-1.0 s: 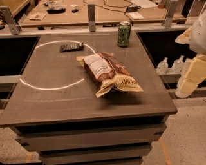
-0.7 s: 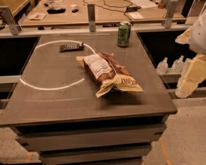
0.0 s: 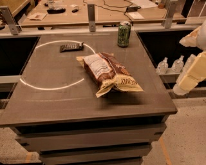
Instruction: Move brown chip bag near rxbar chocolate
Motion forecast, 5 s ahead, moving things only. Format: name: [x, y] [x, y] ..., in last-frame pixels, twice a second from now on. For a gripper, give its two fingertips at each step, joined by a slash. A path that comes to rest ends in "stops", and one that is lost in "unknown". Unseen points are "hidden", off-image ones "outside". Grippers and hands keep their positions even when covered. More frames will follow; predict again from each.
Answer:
brown chip bag: [107, 72] [107, 72] [107, 72] [107, 72] [107, 72] [107, 72] [107, 72] [107, 72] [107, 72] [106, 71] [101, 66]
robot gripper: [177, 92]/[181, 42] [159, 88]/[173, 45] [133, 90]/[160, 53] [128, 98]/[156, 61] [125, 104]/[151, 67] [123, 104]/[151, 67] [120, 102]/[149, 67] [113, 105]/[140, 70] [108, 108]/[132, 74] [105, 104]/[128, 72] [99, 95]/[121, 66]

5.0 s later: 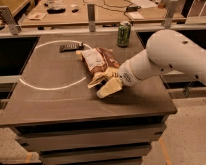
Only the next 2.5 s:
brown chip bag: [101, 66] [99, 63] [96, 61] [85, 57] [78, 56] [72, 56]
robot gripper: [99, 95]/[121, 66] [101, 82]/[112, 67] [101, 74]/[106, 65] [91, 70]/[96, 63] [85, 68]/[89, 61] [80, 68]/[85, 61]

